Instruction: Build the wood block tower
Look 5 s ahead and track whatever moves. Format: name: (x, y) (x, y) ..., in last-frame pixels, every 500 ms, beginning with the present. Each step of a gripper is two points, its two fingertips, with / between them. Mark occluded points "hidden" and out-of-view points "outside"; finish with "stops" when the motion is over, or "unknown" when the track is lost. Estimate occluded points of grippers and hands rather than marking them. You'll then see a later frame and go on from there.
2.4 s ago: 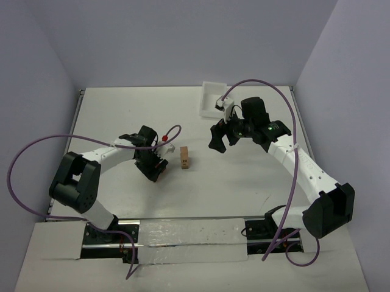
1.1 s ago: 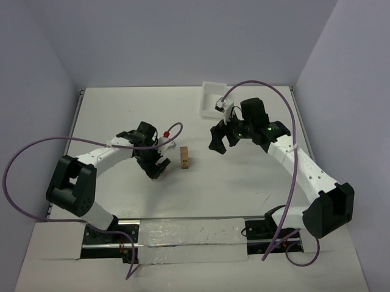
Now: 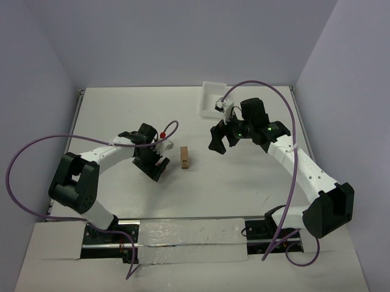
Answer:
light wooden letter cube: hidden hidden (155, 176) hidden (155, 173) (154, 158) (176, 145) (180, 153) (182, 153) stops
robot's left gripper: (146, 170)/(158, 180) (146, 169)/(157, 179) (146, 168)/(156, 179) (149, 168)/(159, 178) (150, 168)/(158, 177) (155, 143)/(161, 154) (175, 134)/(179, 146) (181, 143)/(182, 155) (183, 143)/(185, 155) stops
robot's right gripper: (209, 146)/(221, 133) (209, 146)/(221, 133) (209, 146)/(221, 133) (209, 147)/(221, 133) (209, 147)/(221, 133) (209, 147)/(221, 133) (231, 134)/(245, 125) (250, 129)/(266, 126) stops

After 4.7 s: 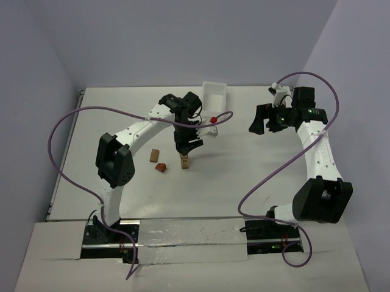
robot's left gripper: (184, 144)/(185, 155) (184, 144)/(186, 156) (185, 144)/(186, 156) (185, 144)/(186, 155) (185, 144)/(186, 156) (185, 144)/(186, 158) (187, 140)/(189, 158) (170, 114)/(176, 136) (143, 139)/(146, 157) (152, 145)/(151, 161) (155, 148)/(153, 162)

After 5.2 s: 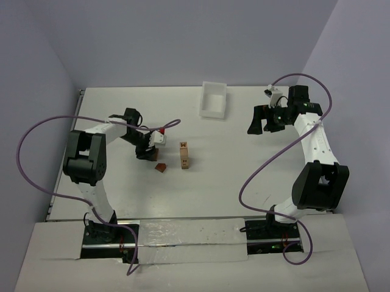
brown rectangular wood block: (154, 156) (168, 134) (178, 139) (182, 144) stops
robot's left gripper: (155, 149)/(153, 160) (165, 124)/(167, 136) (177, 133)/(179, 145) (181, 138)/(182, 150) (181, 140)/(183, 152) (181, 141)/(183, 152) (182, 141)/(183, 152) (181, 138)/(184, 156) (179, 135)/(181, 154) (159, 152)/(159, 168) (161, 159)/(155, 172)

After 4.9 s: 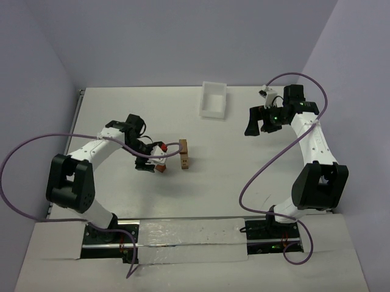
reddish-brown triangular block: (160, 167) (160, 167) (160, 167) (163, 164) (168, 157) (159, 149) (154, 150) stops
robot's left gripper: (160, 159)/(155, 172) (164, 161)/(156, 172) (167, 165)/(160, 173) (166, 164)/(163, 169) (170, 149)/(168, 156) (158, 141)/(157, 147) (152, 142)/(152, 149) (150, 143)/(149, 150) (150, 145)/(149, 151) (149, 145)/(149, 151) (147, 137)/(146, 157)
robot's right gripper: (245, 134)/(260, 130) (245, 135)/(260, 131) (244, 136)/(260, 132) (243, 135)/(258, 130) (229, 120)/(244, 107) (187, 137)/(196, 126) (161, 155)/(167, 141) (153, 153)/(158, 139) (150, 157)/(152, 147) (150, 154)/(151, 148) (151, 154)/(152, 147)

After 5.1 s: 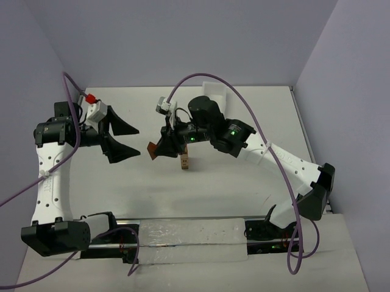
reddish-brown triangular block: (153, 150) (182, 131) (214, 131) (219, 148) (217, 150) (215, 150) (216, 150) (217, 150) (216, 145) (211, 134) (193, 141)
robot's left gripper: (139, 132)/(140, 151) (119, 127)/(126, 144) (96, 122)/(116, 132) (93, 121)/(113, 127) (95, 123)/(114, 128) (96, 125)/(115, 129) (97, 124)/(115, 129) (98, 126)/(116, 130) (98, 126)/(117, 131) (98, 129)/(117, 134) (98, 131)/(117, 134)
robot's right gripper: (154, 152)/(156, 145) (182, 131)/(188, 128) (215, 132)/(221, 132) (217, 148)/(223, 147) (214, 146)/(219, 146) (211, 146)/(219, 145) (211, 148)/(221, 148) (212, 148)/(221, 146) (214, 147)/(221, 146) (208, 130)/(216, 131) (189, 136)/(197, 136)

